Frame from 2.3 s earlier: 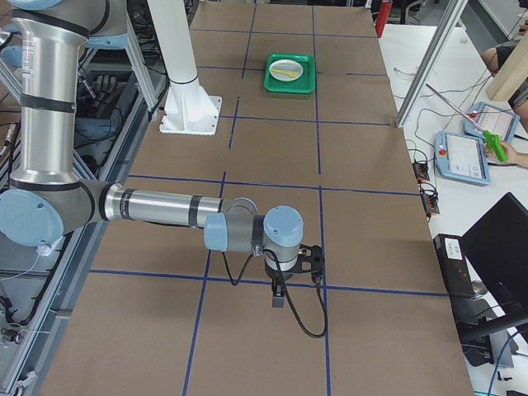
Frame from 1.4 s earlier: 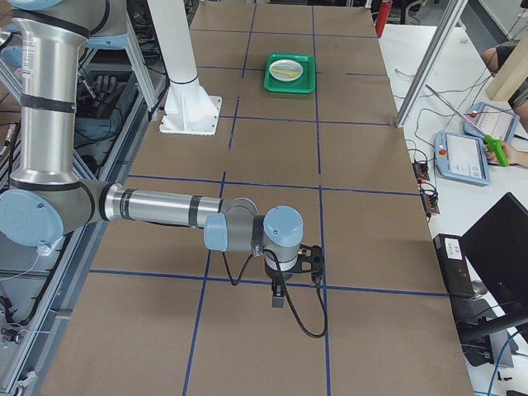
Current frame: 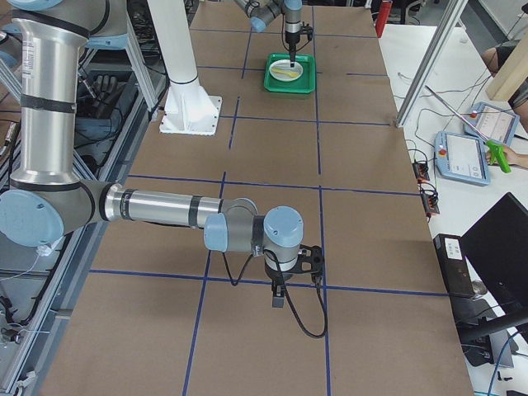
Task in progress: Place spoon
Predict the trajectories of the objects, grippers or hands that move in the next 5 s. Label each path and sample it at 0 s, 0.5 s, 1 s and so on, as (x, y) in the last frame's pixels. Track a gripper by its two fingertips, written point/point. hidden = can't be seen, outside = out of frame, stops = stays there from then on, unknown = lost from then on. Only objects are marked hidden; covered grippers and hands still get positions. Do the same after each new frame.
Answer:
yellow plastic spoon: (286, 73) (286, 73) (286, 73) (286, 73) (286, 73) (286, 72) (287, 70) (287, 69) (287, 74) (287, 80) (287, 84)
right gripper: (292, 67)/(293, 63) (289, 71)/(290, 66) (286, 75)/(287, 70) (285, 76)/(285, 72) (285, 75)/(285, 72) (285, 73)/(286, 72) (286, 71)/(286, 70) (286, 70)/(287, 68) (287, 76)/(287, 74) (287, 81)/(288, 79) (287, 85)/(288, 83)

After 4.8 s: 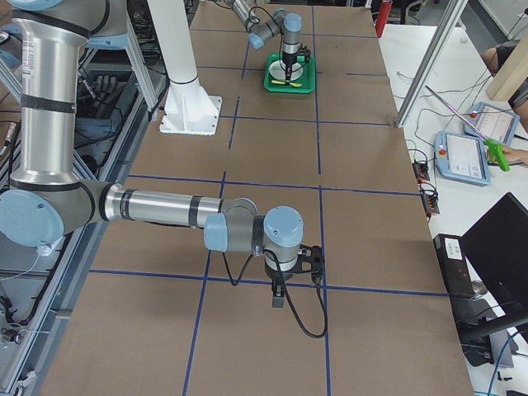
right gripper: (287, 84)/(288, 82) (287, 86)/(287, 84) (287, 87)/(287, 84) (289, 82)/(289, 78) (299, 62)/(299, 58) (308, 42)/(308, 38) outside outside outside outside outside

